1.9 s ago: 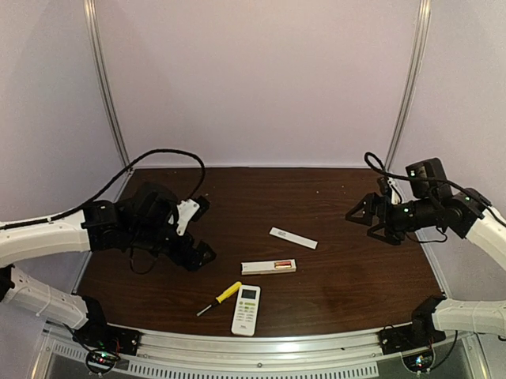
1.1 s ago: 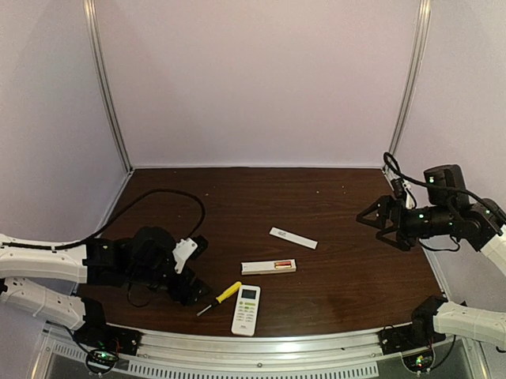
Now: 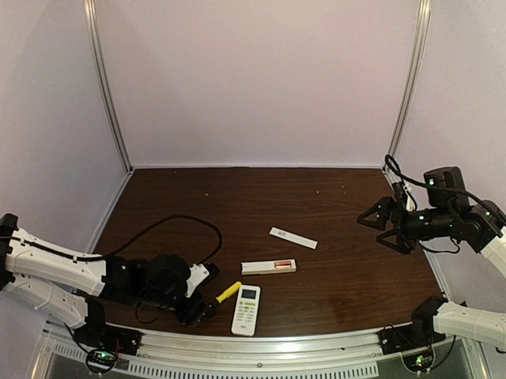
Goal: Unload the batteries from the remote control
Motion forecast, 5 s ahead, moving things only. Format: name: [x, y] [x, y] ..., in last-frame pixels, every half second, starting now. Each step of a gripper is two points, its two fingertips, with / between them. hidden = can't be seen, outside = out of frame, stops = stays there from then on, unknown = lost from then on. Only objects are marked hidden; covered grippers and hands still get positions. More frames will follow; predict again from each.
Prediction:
yellow-handled screwdriver: [221, 297] [221, 297] [221, 297] [221, 294] [222, 284] [228, 275] [246, 270] [268, 268] [281, 267] [285, 267] [286, 266]
left gripper: [214, 311]/[207, 302] [212, 310]/[207, 303] [211, 309]/[206, 305] [209, 305]/[207, 302] [208, 297]/[206, 294] [212, 288]/[210, 284] [228, 281]/[226, 277] [247, 276]/[246, 273] [259, 273]/[258, 269] [264, 273]/[263, 269] [264, 272]/[264, 269]
right gripper: [357, 221]/[376, 239] [355, 220]/[375, 239] [353, 220]/[373, 239] [351, 220]/[371, 238] [349, 220]/[369, 238] [344, 222]/[361, 241] [330, 232]/[344, 256] [311, 246]/[324, 271] [293, 253]/[306, 276] [283, 254]/[294, 273] [282, 255]/[291, 270]

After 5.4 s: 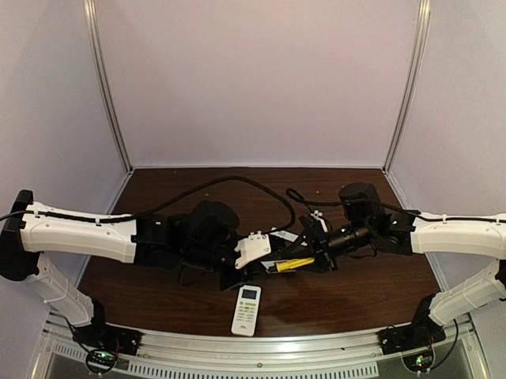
yellow-handled screwdriver: [286, 265] [287, 265] [288, 266] [290, 255] [296, 223] [314, 216] [333, 208] [338, 206] [341, 199] stops
left gripper: [265, 272]/[264, 268] [266, 272]/[265, 268] [268, 273]/[266, 265] [268, 274]/[263, 251] [260, 264]/[252, 233] [257, 258]/[245, 227] [253, 251]/[238, 222] [249, 261]/[239, 232] [245, 275]/[242, 247] [252, 275]/[253, 250] [265, 273]/[263, 250]
right gripper: [281, 256]/[289, 268] [281, 258]/[287, 268] [282, 260]/[286, 268] [284, 250]/[288, 257] [291, 218]/[294, 226] [309, 212]/[313, 218] [328, 205]/[331, 211] [333, 202]/[336, 208] [337, 196]/[339, 201] stops

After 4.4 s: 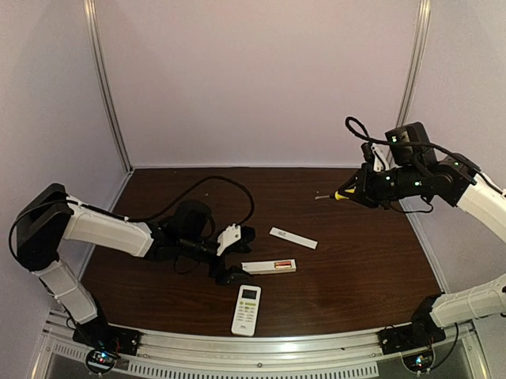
yellow-handled screwdriver: [342, 195] [344, 197] [345, 199] [344, 201] [341, 201] [340, 201] [338, 201] [333, 204] [322, 211] [311, 218] [305, 225]
slim white remote with open battery compartment: [269, 267] [269, 267] [269, 267] [269, 267] [269, 269] [266, 260] [261, 248] [260, 242] stops
red battery: [283, 264] [283, 264] [283, 264] [283, 264] [284, 267] [280, 257] [275, 245] [273, 238] stops
left gripper: [251, 276]/[251, 250] [263, 274]/[261, 250] [266, 275]/[264, 255] [266, 276]/[263, 260] [266, 274]/[264, 261] [262, 265]/[259, 252] [258, 255]/[253, 241] [256, 248]/[251, 235] stops
right gripper: [338, 191]/[340, 197] [340, 194]/[342, 200] [341, 196]/[344, 202] [341, 197]/[343, 203] [338, 197]/[340, 204] [337, 197]/[339, 203] [334, 197]/[336, 203] [329, 201]/[332, 207] [318, 208]/[321, 214] [307, 215]/[310, 220] [302, 221]/[305, 226]

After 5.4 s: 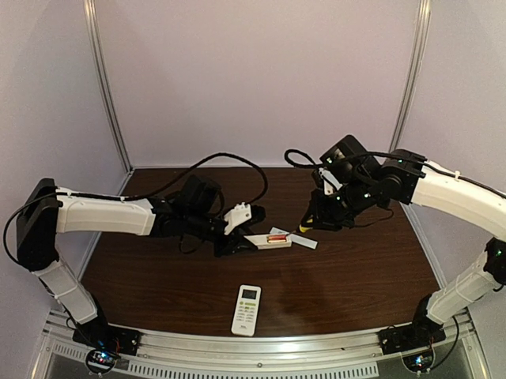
yellow-handled screwdriver: [304, 227] [305, 228] [307, 227] [308, 227] [306, 227] [306, 227] [305, 230] [304, 233] [302, 236] [300, 239] [298, 242]
slim white remote with open battery compartment: [264, 242] [265, 242] [267, 244] [267, 242] [267, 244] [267, 245] [266, 246] [266, 246] [264, 249] [262, 252] [259, 255]
red battery: [277, 238] [278, 238] [279, 241] [280, 239] [280, 241] [280, 242] [279, 242] [278, 243] [276, 247] [275, 249] [272, 253]
left gripper: [258, 249]/[254, 235] [259, 249]/[255, 235] [260, 250]/[256, 237] [261, 250]/[257, 235] [261, 250]/[257, 237] [261, 251]/[257, 237] [260, 252]/[257, 238] [259, 253]/[256, 238] [258, 255]/[254, 241] [256, 257]/[253, 244] [253, 260]/[250, 247]
right gripper: [300, 224]/[305, 229] [301, 225]/[306, 230] [303, 223]/[308, 228] [304, 223]/[308, 228] [302, 225]/[307, 229] [302, 225]/[307, 229] [301, 227]/[306, 232] [300, 230]/[305, 234] [298, 234]/[303, 238] [296, 237]/[301, 240] [294, 240]/[299, 244]

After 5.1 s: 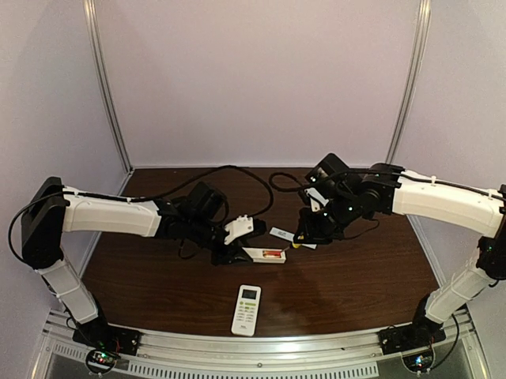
yellow-handled screwdriver: [298, 242] [296, 244] [295, 244] [295, 245] [295, 245] [295, 245] [295, 245] [292, 244] [279, 240] [280, 238] [284, 236]
red battery: [272, 253] [270, 255] [270, 254] [269, 254] [269, 254] [269, 254] [268, 255] [268, 255] [274, 264] [304, 311] [330, 339]
right gripper: [293, 240]/[299, 244] [292, 242]/[296, 246] [291, 242]/[296, 246] [291, 242]/[296, 246] [291, 242]/[296, 246] [291, 242]/[296, 246] [291, 242]/[296, 246] [288, 241]/[292, 245] [275, 237]/[278, 242] [277, 235]/[280, 240] [280, 232]/[283, 238]

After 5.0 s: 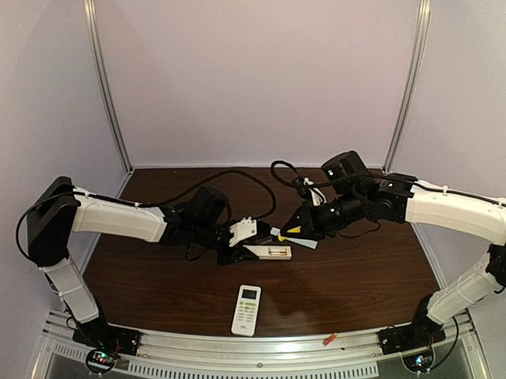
yellow-handled screwdriver: [284, 236] [293, 231] [300, 218] [302, 217] [302, 216] [296, 218] [292, 218] [289, 219] [287, 214] [289, 217] [291, 221]
slim white remote with open battery compartment: [264, 252] [262, 240] [256, 224] [249, 220] [246, 216] [242, 219] [243, 221] [245, 223] [247, 231] [250, 232] [253, 233]
red battery: [330, 339] [340, 349] stops
left gripper: [259, 258]/[255, 245] [257, 246]/[253, 233] [250, 231]/[247, 217] [242, 227]/[240, 214] [240, 223]/[239, 211] [235, 226]/[236, 213] [236, 228]/[237, 215] [237, 230]/[238, 217] [238, 236]/[241, 224] [240, 237]/[243, 225] [243, 238]/[246, 226]
right gripper: [280, 232]/[283, 238] [289, 228]/[292, 233] [296, 215]/[299, 221] [298, 214]/[301, 219] [299, 213]/[302, 219] [293, 215]/[297, 221] [289, 214]/[293, 221] [286, 216]/[290, 222] [285, 211]/[289, 217] [286, 214]/[290, 220] [288, 218]/[292, 224]

